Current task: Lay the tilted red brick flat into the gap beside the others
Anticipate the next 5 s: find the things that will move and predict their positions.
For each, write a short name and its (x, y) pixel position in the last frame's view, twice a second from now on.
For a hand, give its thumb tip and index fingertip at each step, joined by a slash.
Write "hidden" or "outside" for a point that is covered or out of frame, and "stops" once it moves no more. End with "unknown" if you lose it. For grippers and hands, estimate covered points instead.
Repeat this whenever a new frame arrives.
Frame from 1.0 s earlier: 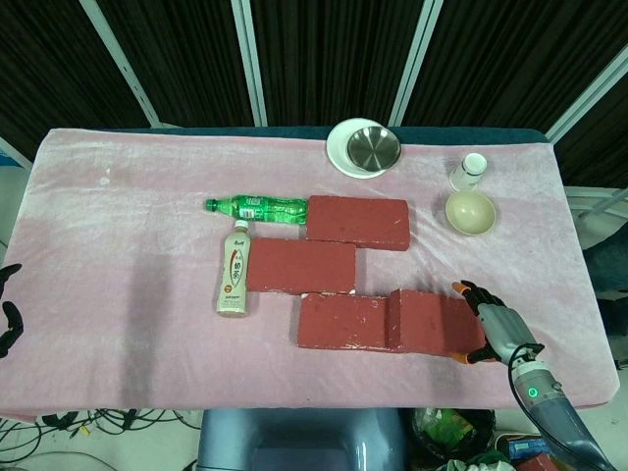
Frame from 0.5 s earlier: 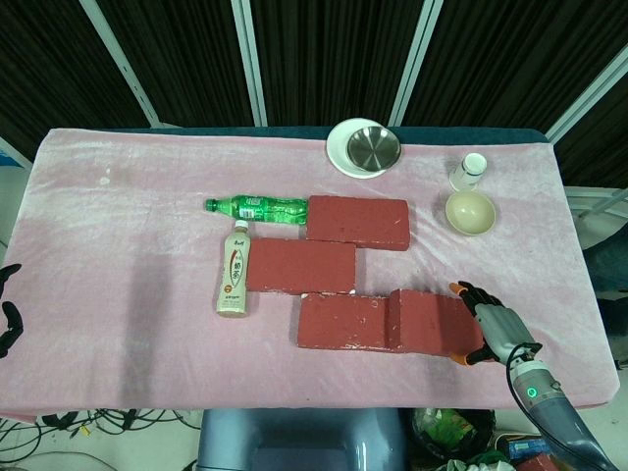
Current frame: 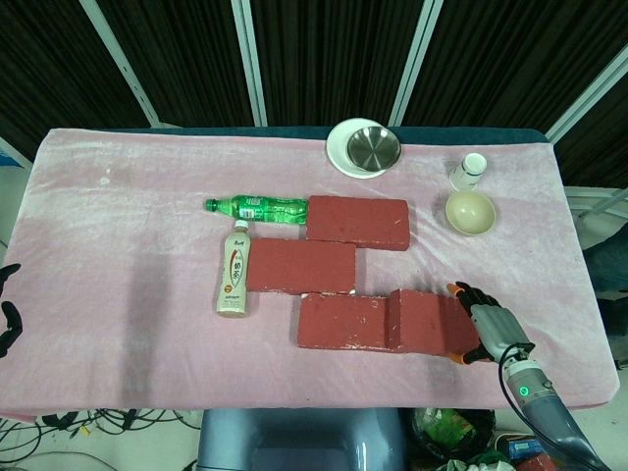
red brick: (444, 325) (444, 325) (444, 325) (444, 325) (443, 325) (442, 325) (446, 317) (455, 296) (455, 278) (448, 272) (439, 267)
right robot hand: (448, 355)/(447, 286) (447, 356)/(446, 287) (445, 355)/(443, 286) (443, 356)/(440, 288) (441, 355)/(438, 288) (439, 355)/(437, 285) (442, 348)/(438, 278) (450, 327)/(445, 258) (447, 306)/(442, 240) (441, 299)/(434, 235) (432, 293)/(423, 232)

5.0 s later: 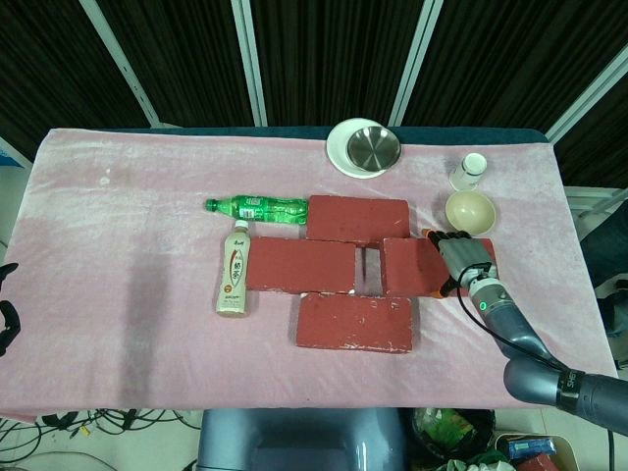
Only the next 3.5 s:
red brick: (439, 267) (427, 264) (418, 264) (415, 267) (412, 267) stops
right robot hand: (432, 293)/(423, 232) (419, 290)/(413, 230) (410, 289)/(402, 229) (408, 292)/(399, 233) (405, 292)/(397, 232) (404, 294)/(396, 233) (420, 290)/(412, 224) (446, 284)/(439, 210)

